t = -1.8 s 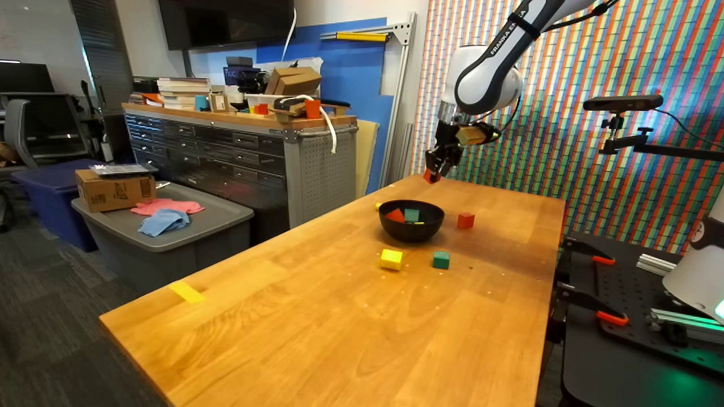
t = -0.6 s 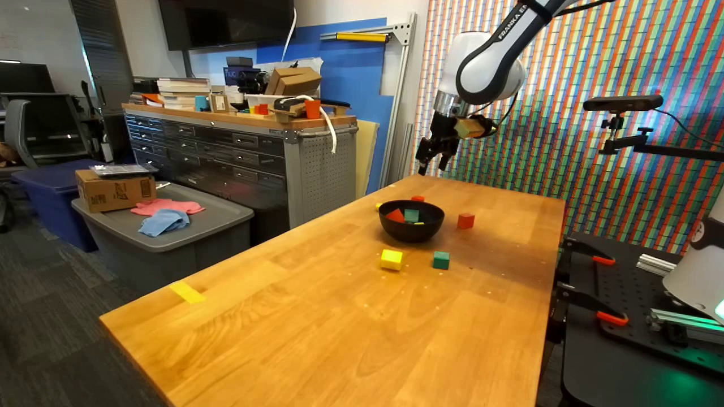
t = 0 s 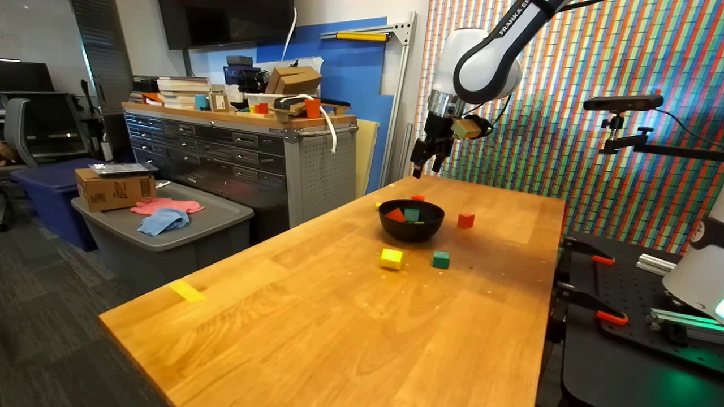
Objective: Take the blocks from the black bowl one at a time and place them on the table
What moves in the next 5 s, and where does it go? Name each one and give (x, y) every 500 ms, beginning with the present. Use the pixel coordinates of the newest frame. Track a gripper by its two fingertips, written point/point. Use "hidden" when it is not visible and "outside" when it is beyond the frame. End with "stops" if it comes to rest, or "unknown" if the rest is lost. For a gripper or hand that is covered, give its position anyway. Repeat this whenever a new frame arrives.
yellow block: (416, 228) (416, 228) (416, 228) (416, 228) (416, 228) (416, 228) (414, 226) (408, 206) (432, 195) (483, 229) (497, 261)
gripper: (435, 172)/(417, 178) (424, 186)/(409, 195) (419, 196)/(404, 206) (422, 204)/(408, 214) (423, 224)/(409, 236) (418, 227)/(410, 234) (416, 228)/(410, 233) (404, 201)/(398, 207) (427, 185)/(421, 191) (486, 227)/(479, 233) (498, 260)/(483, 268)

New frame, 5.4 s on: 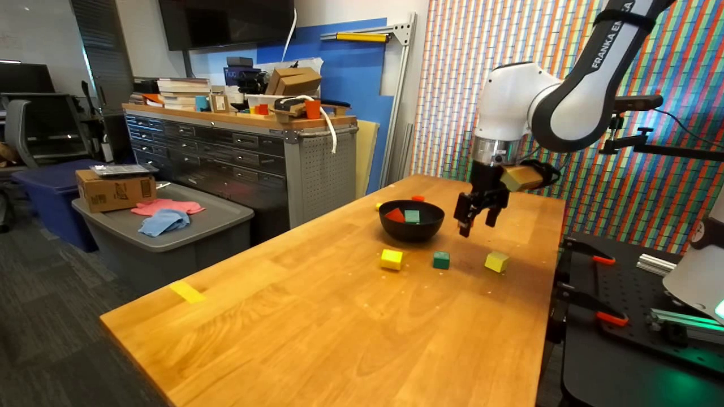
gripper: (488, 228)/(465, 237) (466, 160)/(444, 166) (439, 162)/(420, 168) (436, 179)/(416, 185) (427, 202)/(407, 210) (426, 205)/(405, 213) (413, 218)/(390, 225) (406, 224)/(384, 231) (409, 228)/(391, 234) (410, 227)/(391, 233) (412, 196)/(395, 201)

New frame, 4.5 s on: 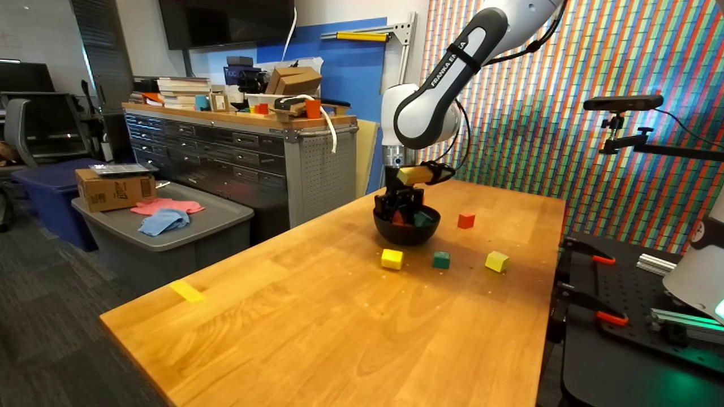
red cylindrical block: (397, 227) (383, 228) (369, 229) (355, 232) (334, 251) stops
tiny red cube: hidden hidden hidden (367, 230) (347, 248) stops
gripper: (410, 227)/(391, 233) (412, 199)/(394, 205) (393, 177)/(376, 181) (364, 226)/(351, 236) (340, 244)/(326, 256) (337, 219)/(322, 238) (366, 180)/(349, 197) (414, 169)/(396, 183) (394, 199)/(378, 211) (391, 205)/(374, 216) (407, 194)/(388, 203)

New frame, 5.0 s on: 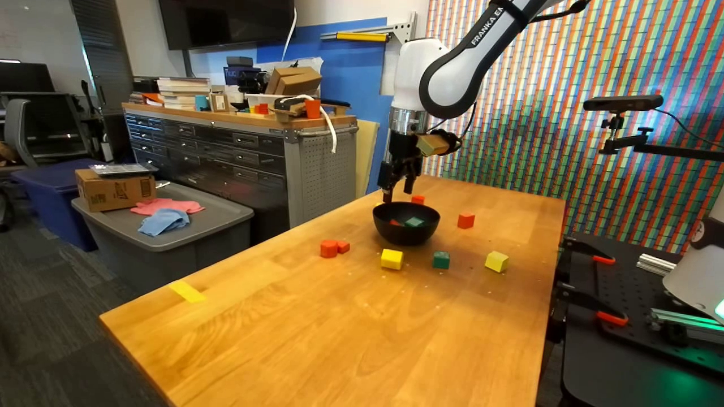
gripper: (407, 194)/(388, 203) (415, 208)/(397, 217) (411, 217)/(392, 229) (401, 220)/(385, 230) (394, 224)/(389, 227) (394, 223)/(389, 226) (389, 204)/(387, 206) (400, 194)/(388, 201) (419, 200)/(398, 211) (417, 220)/(407, 224) (423, 218)/(400, 228)

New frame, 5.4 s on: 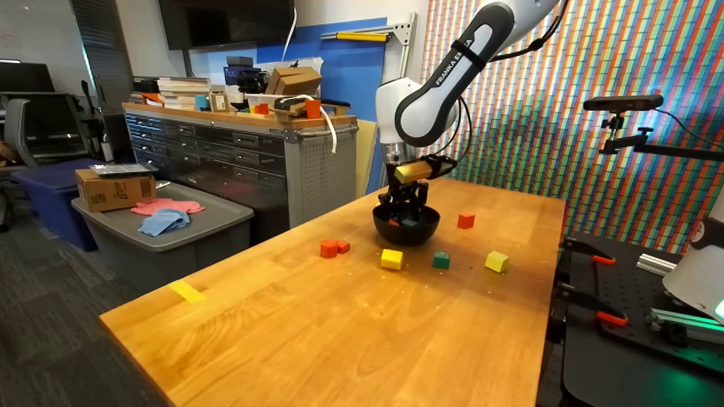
green cube: (408, 225) (397, 211) (385, 197) (359, 184) (338, 216) (333, 225) stops
gripper: (416, 221)/(400, 228) (411, 223)/(399, 227) (390, 196)/(378, 200) (365, 177)/(352, 181) (345, 209)/(333, 215) (343, 199)/(320, 212) (368, 172)/(344, 184) (412, 182)/(388, 192) (409, 198)/(385, 208) (405, 223)/(385, 233) (409, 230)/(393, 237)

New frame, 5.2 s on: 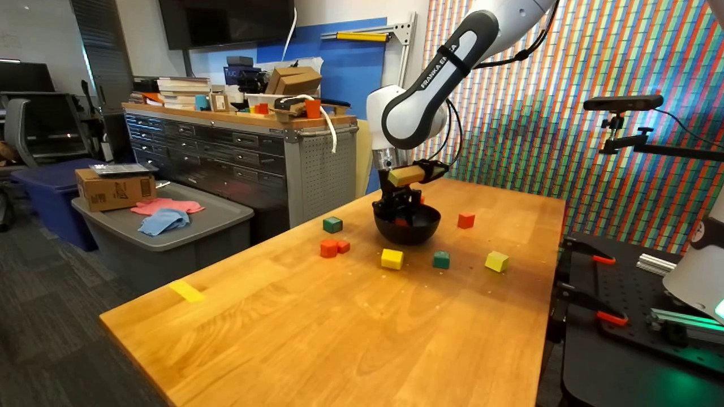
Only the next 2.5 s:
red triangular block: (400, 225) (406, 200) (431, 187) (477, 225) (502, 245) (499, 240)
gripper: (410, 230)/(396, 236) (410, 209)/(396, 214) (438, 188)/(423, 193) (496, 237)/(476, 240) (510, 252)/(489, 250) (518, 237)/(488, 234)

